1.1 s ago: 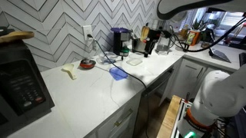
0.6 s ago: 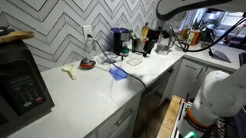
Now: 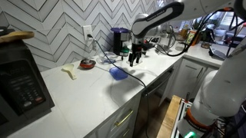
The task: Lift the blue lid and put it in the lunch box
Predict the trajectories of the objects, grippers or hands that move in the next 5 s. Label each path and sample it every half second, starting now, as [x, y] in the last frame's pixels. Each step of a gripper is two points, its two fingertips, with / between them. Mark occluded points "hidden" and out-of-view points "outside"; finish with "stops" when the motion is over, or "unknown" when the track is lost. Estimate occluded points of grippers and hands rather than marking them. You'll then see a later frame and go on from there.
blue plastic lid: [118, 73] [118, 73] [118, 73] [119, 73] [119, 73] [122, 63] [127, 49] [128, 46] [134, 44] [135, 43] [134, 46]
gripper: [137, 63]/[132, 67] [130, 62]/[124, 65] [127, 65]/[122, 67] [124, 70]/[121, 71] [123, 69]/[122, 70] [126, 58]/[125, 58] [130, 43]/[129, 43] [132, 42]/[132, 42] [137, 40]/[136, 40] [138, 40]/[137, 40] [136, 43]/[136, 44]

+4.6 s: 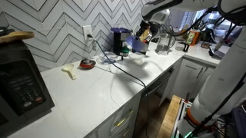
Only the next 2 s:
blue plastic lid: [135, 43] [133, 47] [134, 50] [135, 53] [135, 55]
gripper: [137, 39]/[137, 40] [136, 44]/[135, 44] [137, 44]/[137, 45] [138, 49]/[137, 49] [137, 47]/[135, 49]

